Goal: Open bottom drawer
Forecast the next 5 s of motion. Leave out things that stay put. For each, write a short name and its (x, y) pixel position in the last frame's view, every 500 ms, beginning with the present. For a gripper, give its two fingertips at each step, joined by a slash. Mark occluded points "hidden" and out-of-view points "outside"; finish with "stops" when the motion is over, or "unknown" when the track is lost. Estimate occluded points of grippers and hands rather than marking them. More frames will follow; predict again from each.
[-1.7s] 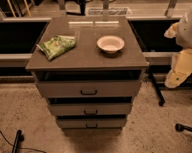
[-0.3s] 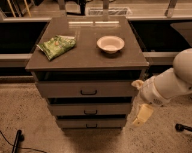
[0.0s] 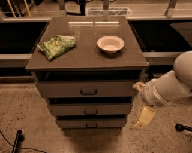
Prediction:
robot gripper: (133, 86)/(136, 128) (127, 91)/(127, 130) (123, 100)/(123, 136) (121, 111)/(120, 144) (120, 114)/(118, 147) (116, 118)/(116, 149) (114, 121)/(115, 151) (114, 122)/(114, 150) (114, 119)/(115, 147) (114, 117)/(115, 143) (115, 116)/(116, 140)

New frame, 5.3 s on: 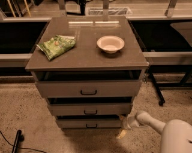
gray drawer with black handle: (91, 122) (91, 122) (91, 122) (91, 124) (91, 125) (91, 125) (91, 125) (91, 127) (91, 130) (91, 130) (91, 131)
robot gripper: (117, 115)/(117, 138) (117, 116)/(117, 135) (116, 118)/(116, 131) (116, 120)/(116, 132) (117, 118)/(117, 136) (117, 116)/(117, 138) (116, 119)/(116, 138) (115, 125)/(117, 141) (116, 130)/(118, 151) (116, 129)/(120, 152) (116, 131)/(119, 151)

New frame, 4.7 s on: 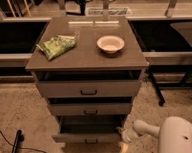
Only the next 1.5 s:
gray drawer with black handle: (91, 130) (91, 132) (91, 135) (91, 137)
robot gripper: (116, 128)/(121, 152) (116, 133)/(118, 150) (116, 139)/(117, 149) (116, 143)/(118, 152)

